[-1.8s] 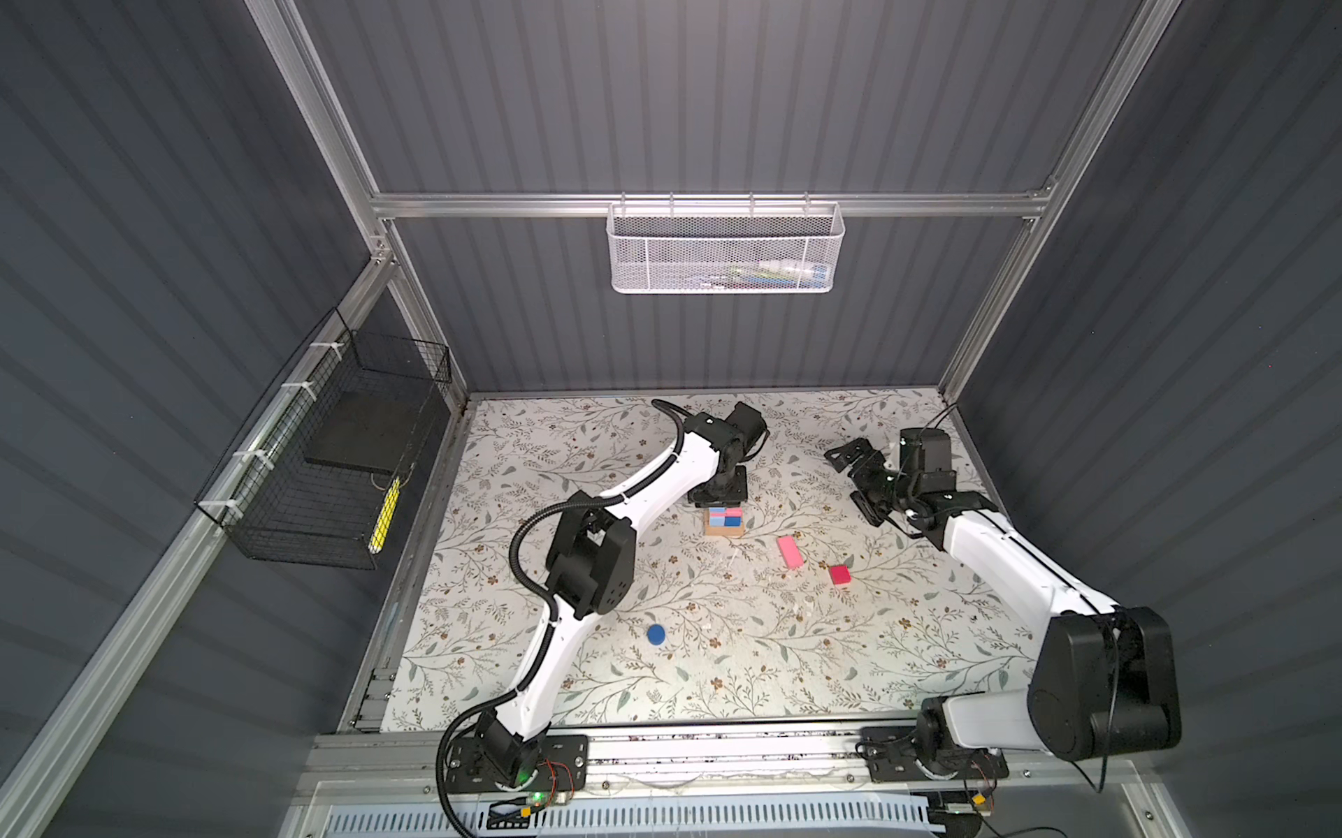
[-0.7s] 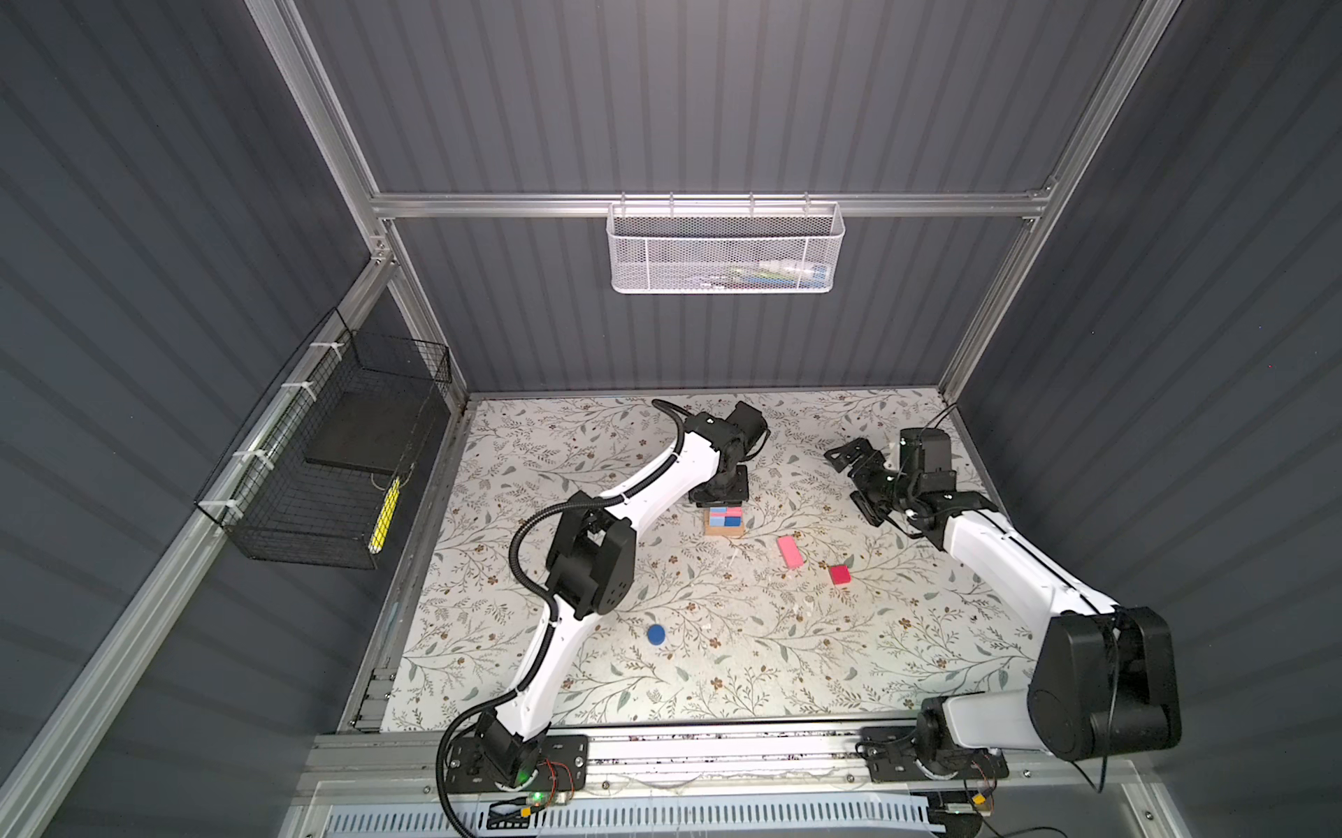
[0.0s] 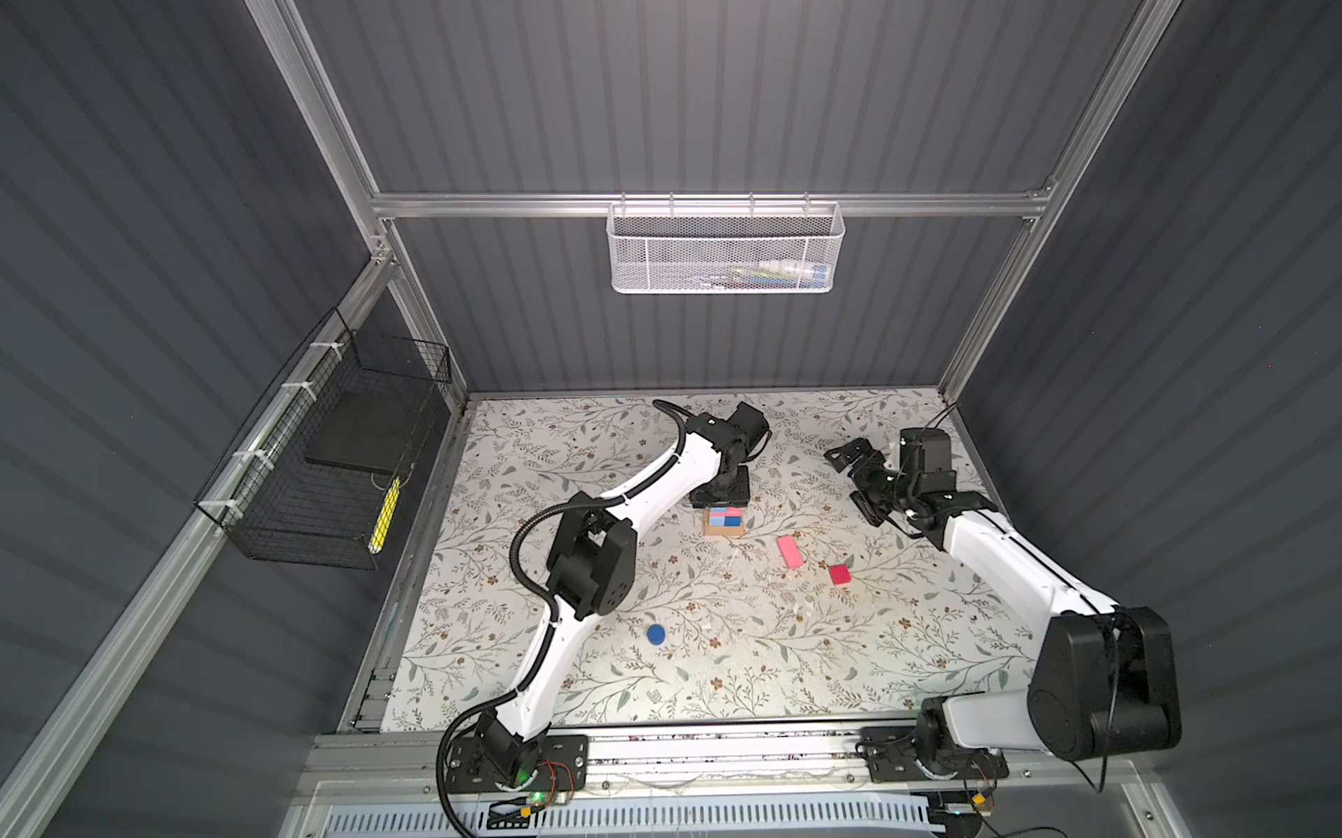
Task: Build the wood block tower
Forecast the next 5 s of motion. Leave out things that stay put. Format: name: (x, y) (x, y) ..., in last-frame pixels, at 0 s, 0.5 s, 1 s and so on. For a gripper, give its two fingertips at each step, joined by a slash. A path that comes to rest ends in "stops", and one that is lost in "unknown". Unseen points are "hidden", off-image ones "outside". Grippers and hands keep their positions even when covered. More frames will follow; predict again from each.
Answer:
left gripper: (705, 503)/(732, 503) (697, 493)/(741, 492) (697, 470)/(738, 465) (672, 461)/(705, 455) (651, 459)/(679, 451) (648, 472)/(679, 466) stops
right gripper: (826, 455)/(851, 497) (827, 460)/(854, 502) (829, 467)/(860, 508) (833, 487)/(870, 524) (830, 513)/(874, 541) (810, 550)/(860, 555) (812, 566)/(860, 561) (823, 573)/(863, 569) (830, 575)/(861, 573) stops

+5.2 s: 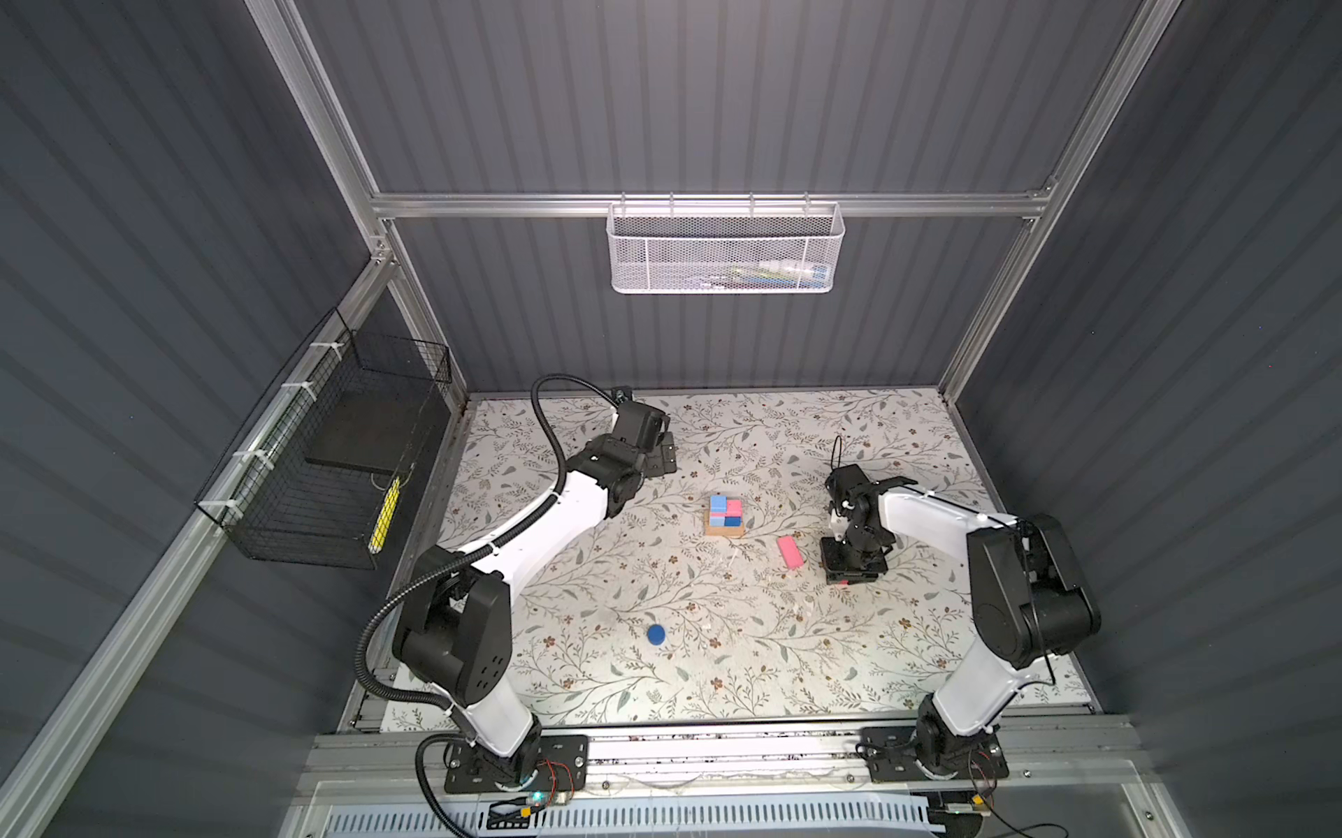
red cube: (839, 574) (839, 576) hidden hidden hidden (736, 497) stops
right gripper: (828, 578)/(853, 578) (828, 574)/(849, 576) (809, 545)/(830, 546) (771, 509)/(791, 509) (738, 497)/(757, 498) (731, 495)/(750, 497) stops

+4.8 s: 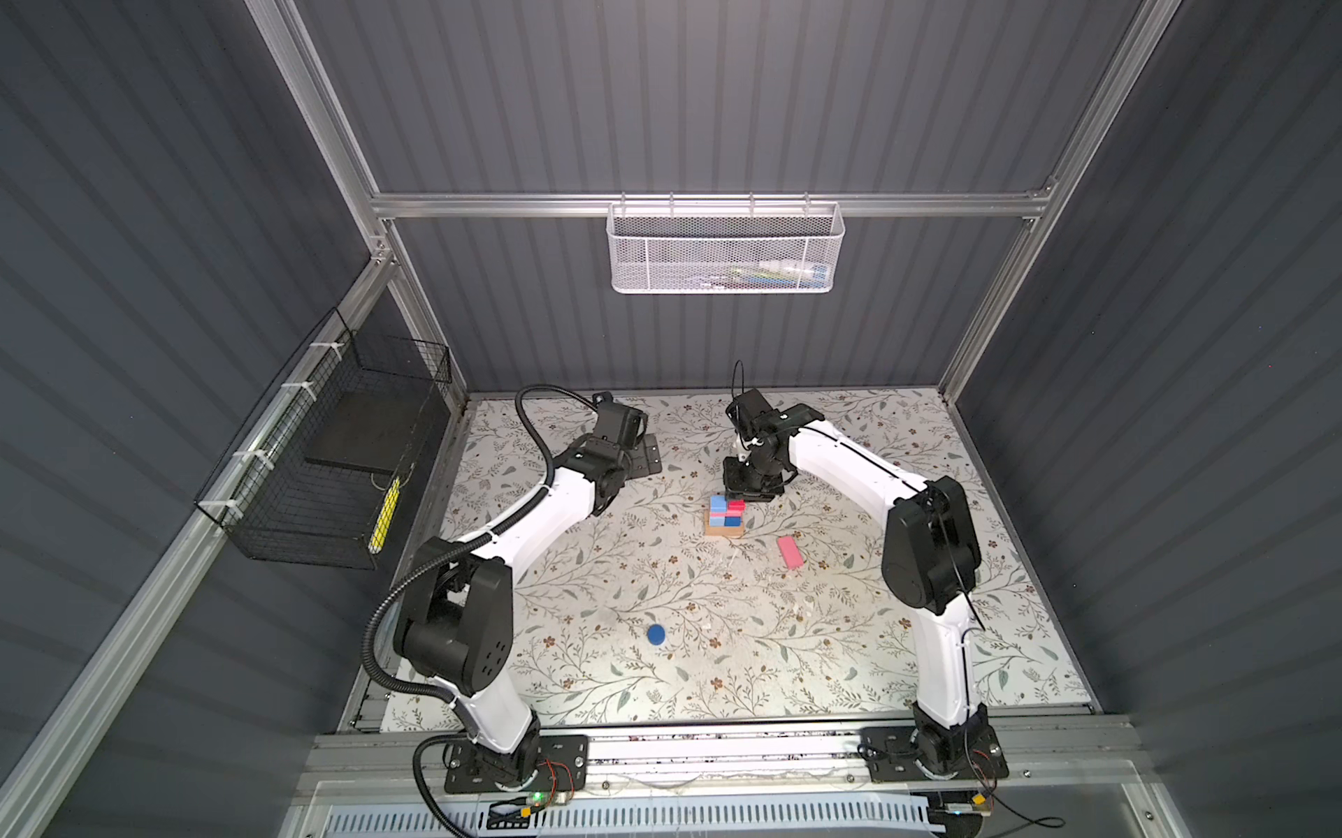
left gripper: (629, 478)/(661, 469) (632, 478)/(662, 470) (651, 479)/(673, 470) (688, 477)/(699, 463) stops

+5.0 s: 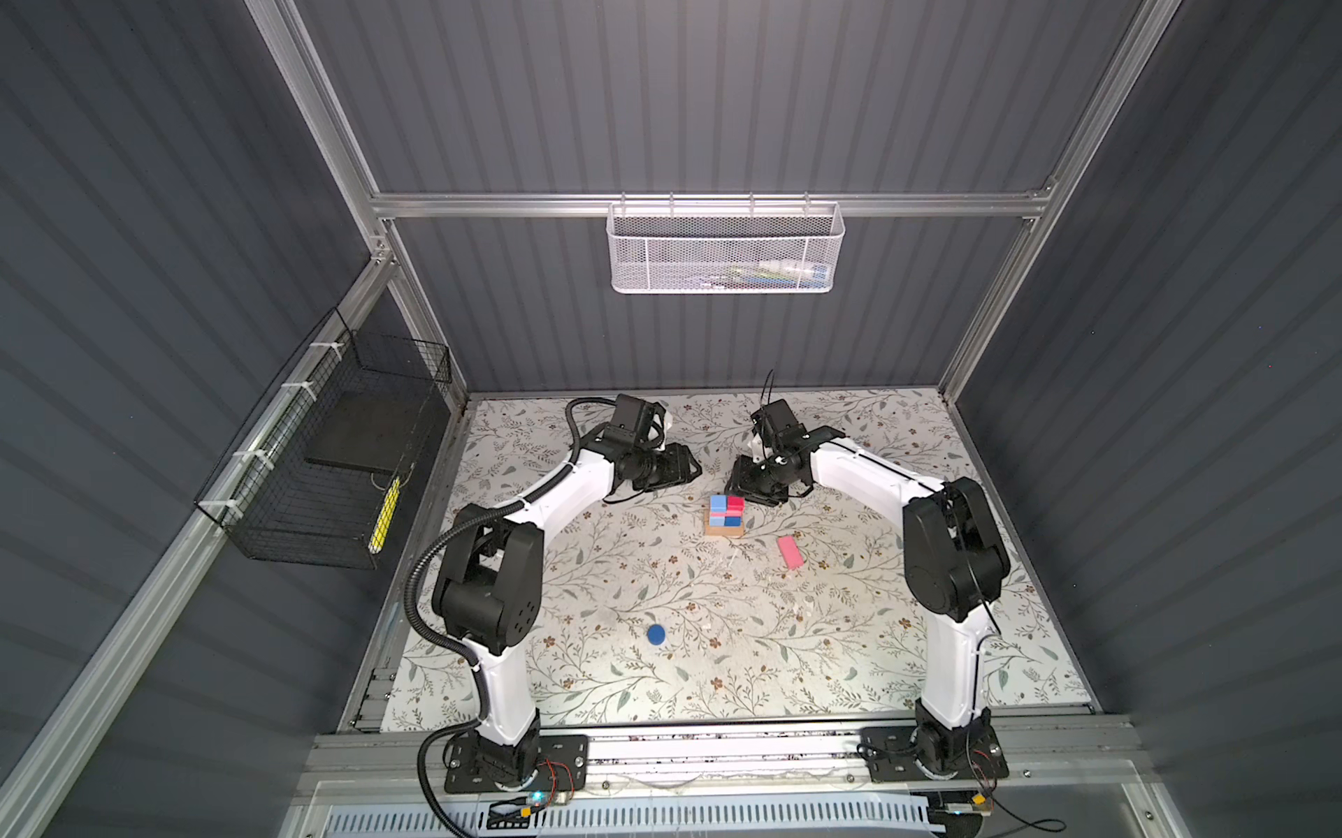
left gripper: (692, 478)/(702, 465) (692, 478)/(702, 465) (692, 478)/(702, 465) (692, 478)/(702, 465) (692, 478)/(702, 465) (692, 478)/(702, 465) (695, 481)/(707, 469) (701, 487)/(714, 476) (706, 492)/(721, 483) stops

